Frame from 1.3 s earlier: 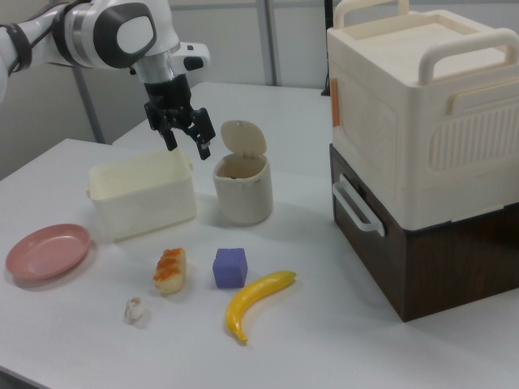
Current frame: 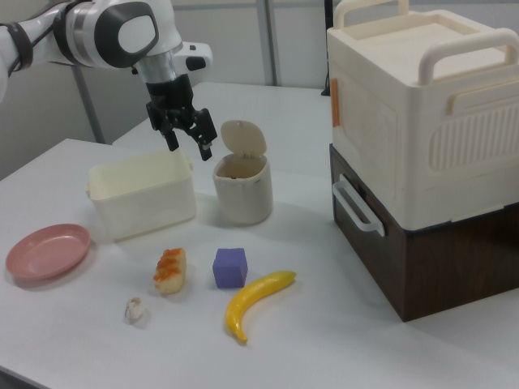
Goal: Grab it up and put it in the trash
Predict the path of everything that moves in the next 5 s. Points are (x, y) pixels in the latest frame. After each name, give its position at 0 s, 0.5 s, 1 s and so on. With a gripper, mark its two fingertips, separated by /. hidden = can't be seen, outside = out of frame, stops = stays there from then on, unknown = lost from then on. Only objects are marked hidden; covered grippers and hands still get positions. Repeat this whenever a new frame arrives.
crumpled white paper ball: (134, 310) (134, 310) (134, 310) (134, 310) (134, 310) (133, 309) (132, 309) (127, 314) (125, 316) (124, 313) (123, 308)
gripper: (208, 159)/(178, 151) (201, 176)/(171, 168) (184, 211)/(152, 204) (183, 217)/(150, 211) (175, 231)/(141, 226) (146, 282)/(110, 280) (140, 304)/(115, 303) (135, 286)/(135, 286) (147, 268)/(124, 268) (144, 301)/(102, 300) (134, 323)/(106, 324)

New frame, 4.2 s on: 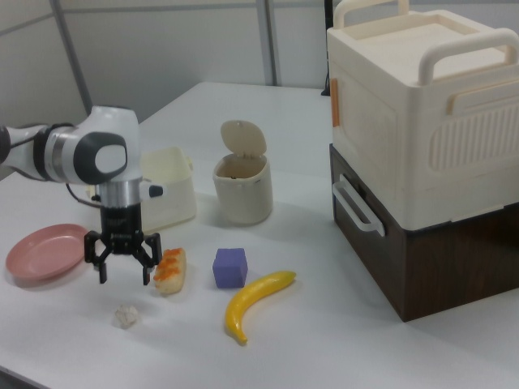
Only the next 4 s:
crumpled white paper ball: (125, 316) (124, 311) (123, 306) (146, 245) (178, 169) hidden hidden hidden hidden
gripper: (147, 284)/(110, 283) (139, 311)/(101, 312) (127, 325)/(115, 325) (145, 253)/(136, 254) (200, 165)/(194, 165) (241, 155)/(231, 152) (250, 147)/(222, 139) (199, 167)/(171, 159) (174, 174)/(143, 164)

